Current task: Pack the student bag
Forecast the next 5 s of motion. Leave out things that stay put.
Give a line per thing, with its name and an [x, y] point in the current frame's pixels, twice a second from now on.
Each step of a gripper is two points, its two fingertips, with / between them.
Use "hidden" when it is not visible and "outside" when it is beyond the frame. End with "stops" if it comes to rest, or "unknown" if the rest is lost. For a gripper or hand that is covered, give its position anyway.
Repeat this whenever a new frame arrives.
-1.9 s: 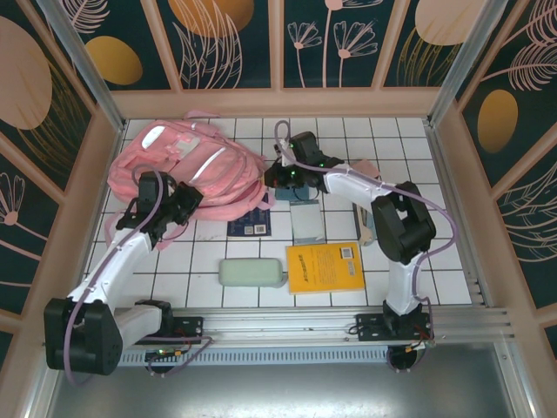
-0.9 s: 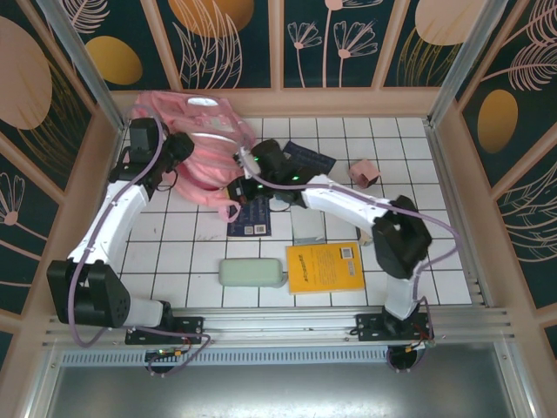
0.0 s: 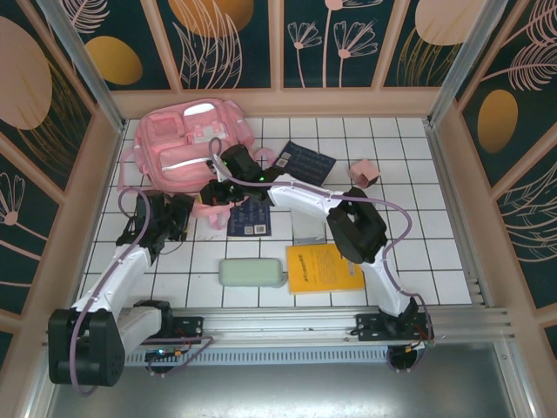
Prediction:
pink backpack: [191, 151] [191, 151] [191, 151] [191, 152] [191, 152] [191, 153] [196, 155] [200, 157] [203, 159] stops
robot's left gripper: [187, 223]/[192, 203] [177, 190]/[179, 178] [184, 198]/[186, 183] [187, 203]/[189, 189] [189, 203]/[190, 193] [179, 185]/[179, 185] [174, 158]/[174, 157] [176, 148]/[176, 147] [179, 145]/[179, 144] [188, 148]/[188, 148] [189, 151]/[189, 151]
robot's right gripper: [201, 201]/[201, 201] [201, 204]/[201, 204] [201, 204]/[201, 204] [201, 204]/[201, 204] [200, 208]/[200, 208] [215, 201]/[215, 201] [247, 170]/[248, 170] [258, 132]/[258, 132] [269, 134]/[284, 141] [216, 133]/[227, 154] [236, 143]/[243, 167]

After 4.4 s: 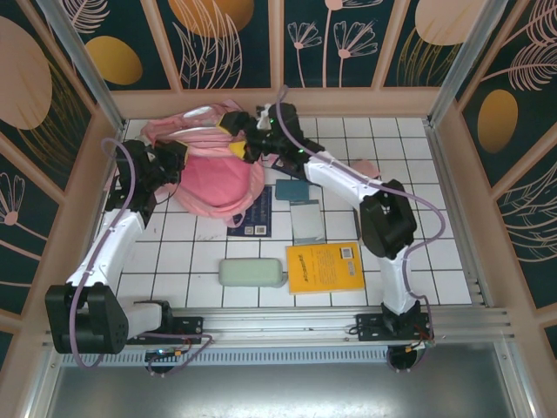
pink backpack: [205, 159] [205, 159] [205, 159] [206, 159] [208, 159] [208, 159] [203, 159] [203, 159] [203, 159] [201, 167] [200, 177]
robot's left gripper: [186, 147]/[186, 147] [189, 151]/[189, 150] [189, 155]/[189, 154] [188, 151]/[188, 151] [189, 154]/[189, 153] [189, 136]/[209, 135] [217, 159]/[241, 175] [204, 167]/[218, 178] [208, 165]/[209, 165] [185, 137]/[185, 137] [183, 138]/[184, 138]
robot's right gripper: [219, 126]/[230, 145] [238, 147]/[246, 170] [230, 146]/[231, 154] [238, 146]/[242, 168] [233, 146]/[233, 147] [239, 145]/[239, 145] [242, 148]/[242, 148] [243, 148]/[243, 148] [241, 141]/[244, 152] [265, 121]/[276, 132] [255, 179]/[267, 186]

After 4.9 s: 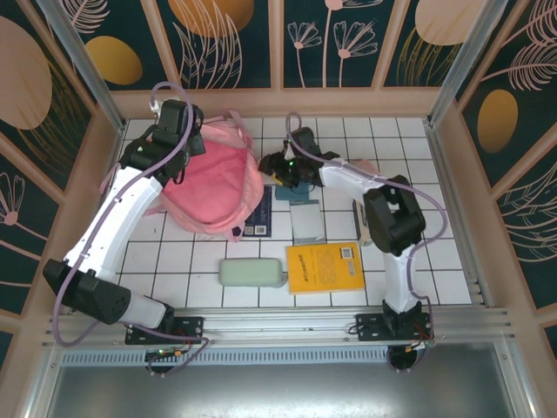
pink backpack: [200, 174] [199, 186] [199, 190] [200, 192] [201, 193] [204, 193] [214, 193] [228, 191] stops
beige and black stapler: [365, 222] hidden hidden hidden [364, 222] [362, 221] [341, 191] [271, 184] hidden hidden hidden
robot's left gripper: [182, 137]/[183, 137] [175, 144]/[175, 144] [193, 148]/[194, 147] [220, 155]/[220, 155] [229, 158]/[229, 158] [231, 159]/[232, 159] [233, 155]/[234, 156] [232, 145]/[232, 146] [233, 140]/[233, 141] [226, 134]/[227, 134] [219, 140]/[220, 140]
robot's right gripper: [260, 171]/[272, 178] [229, 156]/[243, 163] [288, 156]/[312, 162] [353, 206]/[379, 215] [350, 212]/[364, 215] [356, 212]/[358, 212] [347, 188]/[350, 189] [269, 170]/[271, 171] [206, 179]/[213, 185] [195, 171]/[210, 186] [250, 158]/[271, 162]

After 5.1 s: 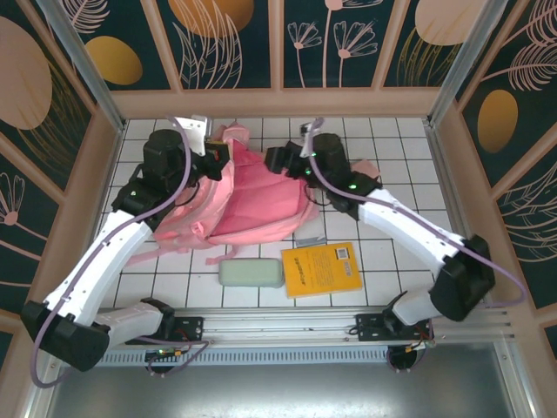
pink cube-shaped sharpener: [365, 173] [365, 173] [362, 174] hidden hidden hidden hidden [235, 181] hidden hidden hidden
robot's left gripper: [226, 145]/[227, 145] [239, 155]/[240, 155] [240, 156]/[241, 156] [245, 158]/[245, 158] [244, 157]/[244, 157] [239, 153]/[240, 153] [220, 147]/[221, 147] [221, 145]/[222, 146] [217, 142]/[218, 142] [215, 142]/[215, 142] [223, 142]/[223, 142]
robot's right gripper: [270, 154]/[293, 156] [360, 152]/[385, 164] [351, 160]/[374, 173] [343, 168]/[368, 175] [350, 172]/[366, 176] [333, 151]/[352, 154] [252, 183]/[268, 184] [208, 179]/[227, 183] [200, 177]/[222, 182] [254, 173]/[276, 164] [266, 253]/[270, 218]

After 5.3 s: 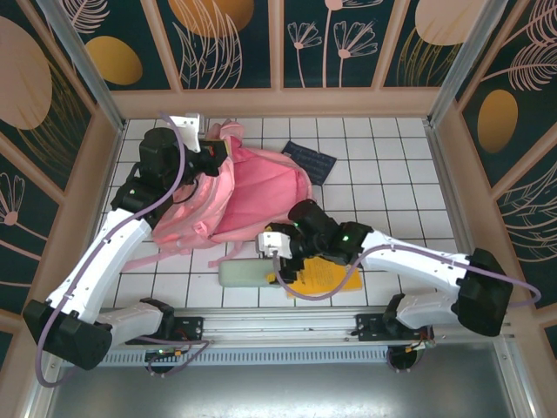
pink backpack: [228, 191] [229, 191] [230, 192] [230, 192] [235, 197] [236, 203] [233, 202] [233, 197] [229, 193] [217, 190] [203, 191]
pink cube-shaped sharpener: hidden hidden hidden hidden hidden hidden hidden hidden [221, 179] [209, 175] [194, 168]
mint green pencil case: [252, 273] [252, 273] [252, 273] [257, 232] [262, 199] [251, 192] [236, 203] [235, 207] [225, 206] [209, 202] [189, 195]
robot's left gripper: [224, 143]/[225, 143] [226, 144]/[227, 144] [226, 145]/[226, 145] [226, 146]/[227, 146] [227, 151]/[227, 151] [230, 154]/[231, 154] [238, 154]/[239, 154] [227, 149]/[228, 149] [199, 137]/[200, 137] [184, 136]/[185, 136] [169, 147]/[169, 147]
robot's right gripper: [267, 276]/[264, 242] [262, 287]/[260, 256] [262, 290]/[261, 262] [256, 270]/[257, 250] [283, 215]/[292, 194] [258, 213]/[263, 193] [236, 218]/[241, 192] [258, 201]/[280, 173] [338, 142]/[369, 146] [321, 190]/[346, 196] [304, 192]/[332, 197]

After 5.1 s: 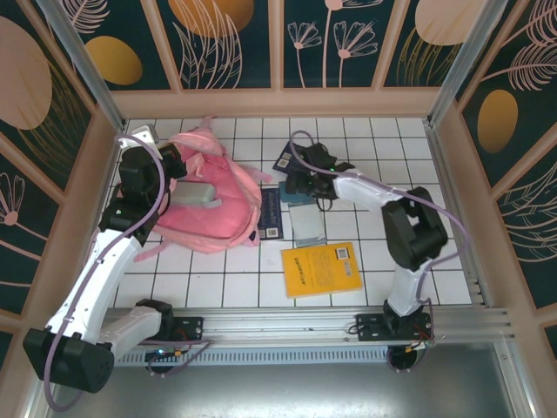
pink backpack: [200, 192] [201, 192] [201, 192] [201, 192] [201, 192] [202, 192] [203, 191] [204, 191] [205, 190] [208, 186] [212, 183]
mint green pencil case: [185, 193] [185, 193] [185, 193] [185, 193] [185, 193] [185, 193] [187, 193] [189, 193] [191, 192] [196, 192] [204, 191]
teal wallet: [296, 192] [296, 192] [297, 192] [300, 193] [306, 195] [315, 191] [316, 186] [312, 179] [308, 172] [301, 154] [258, 147]
robot's left gripper: [169, 147]/[170, 147] [175, 148]/[176, 147] [177, 148]/[178, 148] [178, 149]/[179, 149] [179, 149]/[180, 149] [180, 149]/[180, 149] [181, 149]/[181, 149] [182, 150]/[182, 149] [186, 145]/[186, 145] [192, 139]/[192, 139] [197, 134]/[197, 133]
robot's right gripper: [294, 187]/[322, 191] [280, 179]/[304, 182] [278, 177]/[296, 187] [281, 181]/[302, 189] [302, 190]/[326, 189] [301, 183]/[322, 181] [304, 195]/[317, 193] [309, 191]/[309, 191] [312, 176]/[313, 176] [308, 155]/[309, 155] [269, 139]/[269, 139]

